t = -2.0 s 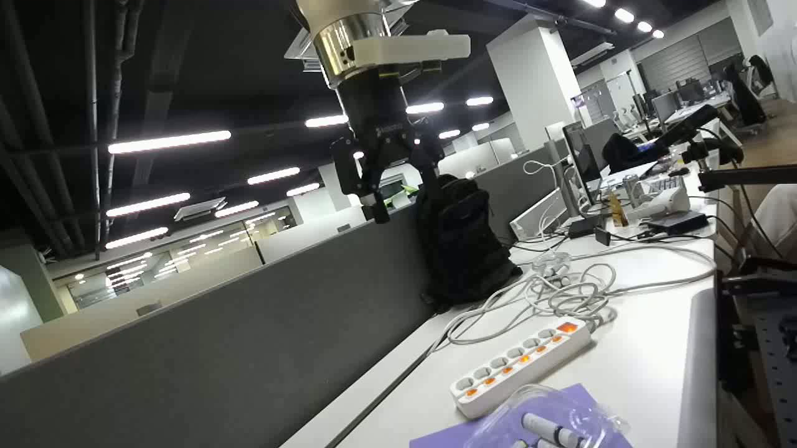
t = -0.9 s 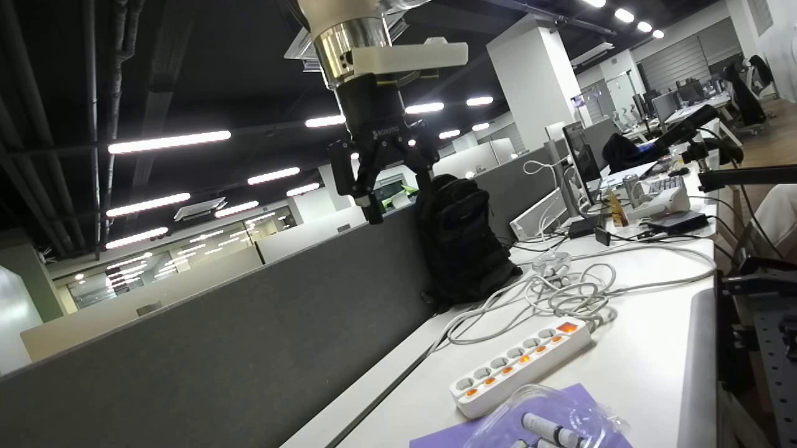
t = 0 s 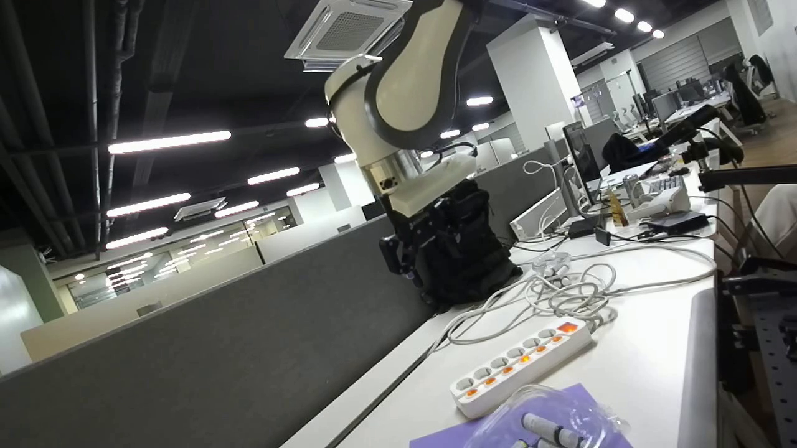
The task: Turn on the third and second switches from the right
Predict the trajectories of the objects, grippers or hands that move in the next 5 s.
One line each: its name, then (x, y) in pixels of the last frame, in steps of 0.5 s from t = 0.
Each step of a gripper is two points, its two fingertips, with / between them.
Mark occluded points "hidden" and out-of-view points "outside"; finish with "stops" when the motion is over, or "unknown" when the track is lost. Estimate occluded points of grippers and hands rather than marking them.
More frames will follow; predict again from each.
gripper: (454, 255)/(419, 283) (472, 293)/(452, 310) (478, 310)/(474, 315) (476, 322)/(475, 322) (495, 334)/(494, 334) (510, 351)/(510, 352) (503, 360)/(503, 360) (504, 364)/(504, 364) (501, 367)/(501, 367) stops

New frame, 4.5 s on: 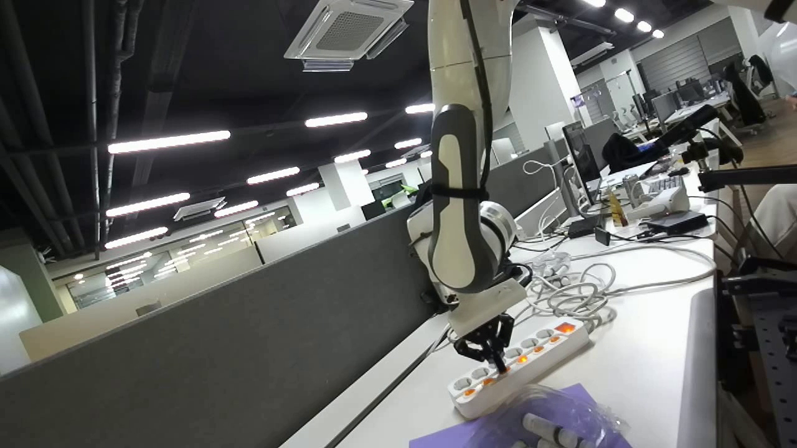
gripper: (500, 368)/(500, 368) (499, 368)/(499, 368) (492, 382)/(492, 382) (482, 382)/(482, 382) (485, 379)/(485, 379) (487, 381)/(487, 381) (488, 381)/(488, 381) (494, 381)/(494, 381) (530, 400)/(530, 400) (516, 399)/(515, 399) (461, 385)/(460, 385)

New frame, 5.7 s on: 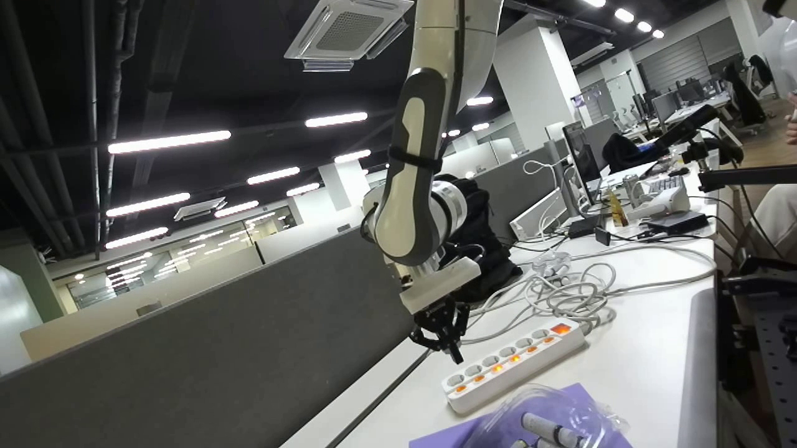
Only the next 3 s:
gripper: (457, 360)/(457, 360) (464, 362)/(464, 362) (472, 363)/(471, 363) (480, 373)/(480, 373) (476, 374)/(476, 374) (469, 374)/(468, 375) (469, 376)/(469, 376)

